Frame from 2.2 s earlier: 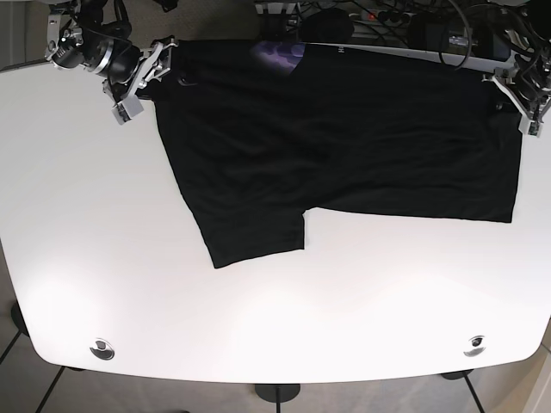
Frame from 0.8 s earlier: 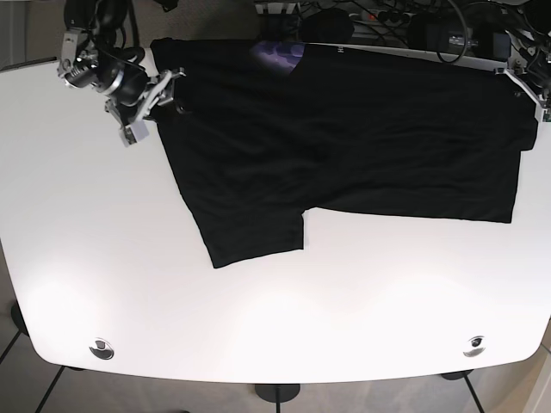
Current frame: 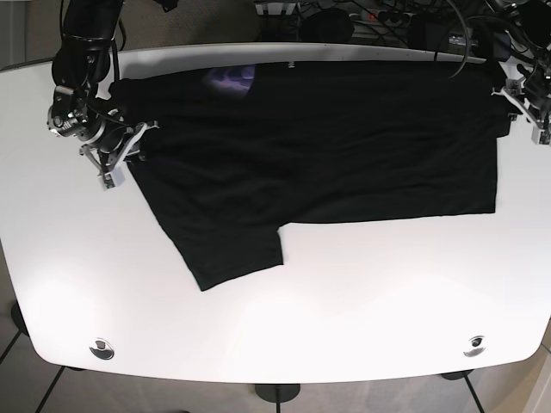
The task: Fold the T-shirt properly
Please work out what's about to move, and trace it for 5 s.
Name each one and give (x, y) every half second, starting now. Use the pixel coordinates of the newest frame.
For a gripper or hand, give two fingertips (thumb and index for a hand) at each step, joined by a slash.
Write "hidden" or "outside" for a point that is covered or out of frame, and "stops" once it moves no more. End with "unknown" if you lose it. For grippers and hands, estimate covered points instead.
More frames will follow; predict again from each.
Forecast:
black printed T-shirt: (300, 151) (282, 149) (282, 149) (283, 148) (283, 147) (283, 147) (289, 168) (294, 156) (297, 134) (302, 129) (302, 148)
robot's left gripper: (532, 124)/(515, 122) (526, 176)/(509, 175) (524, 208)/(494, 206) (530, 217)/(497, 228) (491, 210)/(463, 217) (462, 226)/(461, 226) (481, 249)/(480, 249) (485, 196)/(484, 196) (493, 156)/(476, 156) (483, 170)/(454, 163) (471, 165)/(451, 164)
robot's right gripper: (147, 155)/(138, 157) (142, 183)/(121, 187) (155, 248)/(130, 248) (185, 240)/(183, 240) (186, 240)/(184, 240) (193, 239)/(191, 239) (156, 260)/(154, 260) (150, 166)/(147, 167) (159, 111)/(139, 114) (164, 131)/(152, 132) (155, 168)/(147, 168)

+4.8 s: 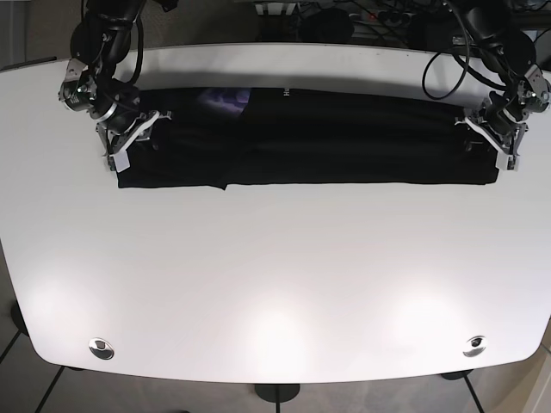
black printed T-shirt: (306, 139) (297, 161) (297, 161) (301, 166) (252, 164) (246, 163) (247, 163) (248, 163) (221, 179) (243, 179) (245, 178)
robot's left gripper: (479, 151)/(463, 150) (507, 165)/(479, 169) (480, 171)/(454, 174) (460, 200)/(455, 199) (315, 197)/(310, 196) (259, 217)/(232, 201) (370, 193)/(364, 191) (372, 176)/(367, 174) (309, 163)/(305, 162) (291, 165)/(287, 164) (297, 175)/(293, 174)
robot's right gripper: (161, 143)/(152, 143) (152, 167)/(143, 167) (157, 165)/(149, 166) (161, 166)/(152, 166) (161, 166)/(152, 166) (161, 166)/(152, 166) (123, 188)/(97, 173) (149, 165)/(145, 163) (158, 201)/(155, 201) (267, 187)/(264, 188) (289, 183)/(250, 201)

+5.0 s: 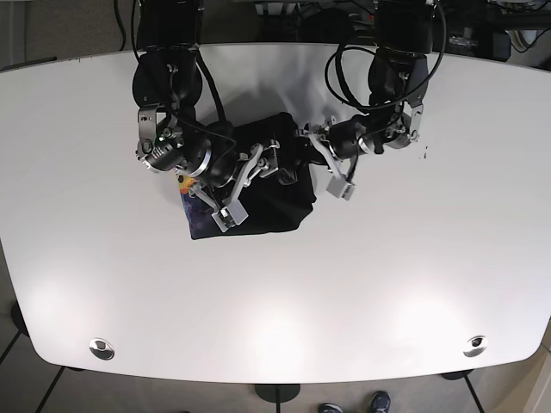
black printed T-shirt: (245, 178) (246, 177) (246, 177) (247, 179) (248, 181) (256, 192) (276, 215) (279, 218) hidden hidden hidden
robot's left gripper: (297, 175)/(293, 174) (401, 186)/(396, 184) (322, 176)/(317, 172) (273, 165)/(268, 161) (285, 154)/(280, 149) (324, 202)/(319, 199) (378, 282)/(360, 272) (309, 248)/(265, 231) (495, 212)/(458, 202) outside/(547, 144) (513, 231)/(479, 212)
robot's right gripper: (289, 183)/(250, 201) (311, 186)/(288, 198) (246, 249)/(225, 256) (210, 225)/(204, 225) (201, 246)/(194, 247) (190, 218)/(184, 219) (231, 175)/(225, 176) (202, 184)/(196, 185) (197, 198)/(191, 200) (197, 198)/(191, 200) (167, 201)/(160, 203)

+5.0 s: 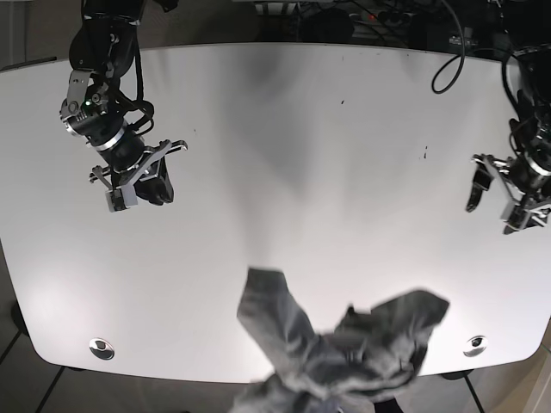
black printed T-shirt: hidden (539, 142) (539, 142) (534, 201) (526, 300) (519, 379) hidden hidden hidden hidden hidden
gray T-shirt: (334, 354) (310, 268) (310, 268) (309, 260) (306, 247) (301, 236) (294, 236) (291, 233) (291, 233) (285, 248) (280, 322)
human hand: outside (532, 329)/(543, 314) (537, 269)/(547, 256) (534, 269)/(545, 261) (524, 336)/(538, 334) (517, 389)/(531, 392) outside outside outside outside outside
robot's left gripper: (513, 231)/(479, 212) (421, 212)/(382, 198) (405, 187)/(369, 171) (404, 186)/(369, 170) (386, 172)/(351, 159) (381, 180)/(346, 167) (419, 171)/(384, 164) (468, 164)/(433, 161) (476, 161)/(442, 158) (476, 161)/(441, 158) (459, 168)/(423, 161)
robot's right gripper: (167, 201)/(160, 203) (178, 198)/(171, 200) (250, 203)/(219, 218) (279, 204)/(277, 205) (283, 145)/(281, 146) (281, 135)/(279, 136) (235, 154)/(233, 155) (308, 165)/(278, 196) (348, 157)/(330, 192) (319, 187)/(315, 191) outside

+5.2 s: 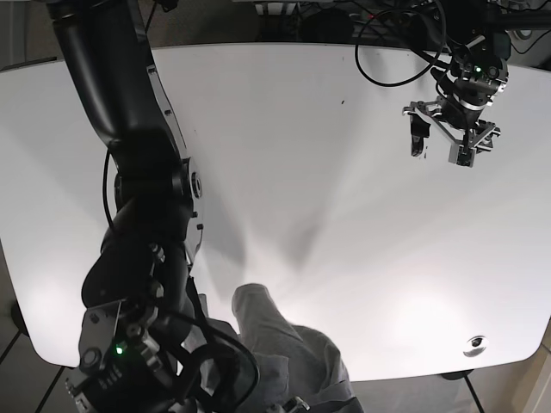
gray T-shirt: (280, 366) (300, 349) (317, 336) (312, 335) (290, 332) (290, 305) (305, 262) (320, 219) (331, 198) (339, 196) (331, 196)
robot's left gripper: (457, 168)/(420, 161) (443, 206)/(397, 196) (406, 270)/(366, 260) (362, 265)/(356, 264) (372, 260)/(371, 260) (441, 276)/(440, 276) outside (485, 209)/(484, 209) (487, 165)/(486, 165) (496, 174)/(495, 174) (497, 175)/(496, 175)
robot's right gripper: outside outside outside outside outside outside outside (217, 227)/(213, 228) (208, 193)/(174, 199) (200, 204)/(175, 194) (201, 202)/(200, 202)

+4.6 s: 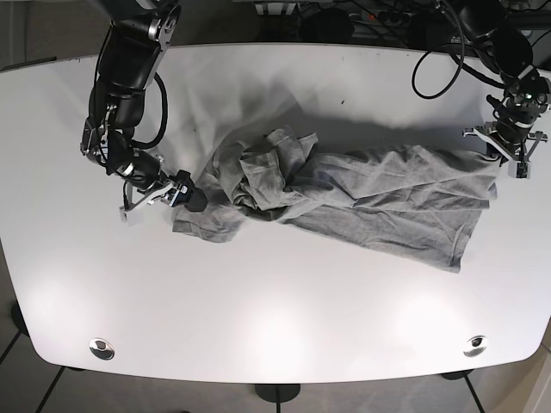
gray T-shirt: (341, 195) (328, 196) (325, 185) (325, 182) (327, 179) (330, 175) (327, 174) (331, 209) (339, 270) (348, 330) (333, 315)
robot's left gripper: (496, 173)/(495, 173) (498, 184)/(497, 184) (506, 158)/(478, 157) (512, 185)/(483, 177) (529, 157)/(500, 148) (501, 248)/(474, 246) (448, 237)/(425, 238) (436, 230)/(434, 230) (475, 315)/(473, 314) outside (488, 368)/(486, 368)
robot's right gripper: (200, 207)/(181, 198) (187, 202)/(186, 201) (167, 195)/(166, 195) (172, 195)/(171, 195) (175, 195)/(174, 195) (176, 195)/(175, 195) (175, 195)/(174, 195) (174, 198)/(172, 198) (162, 301)/(161, 301) outside (135, 380)/(133, 380)

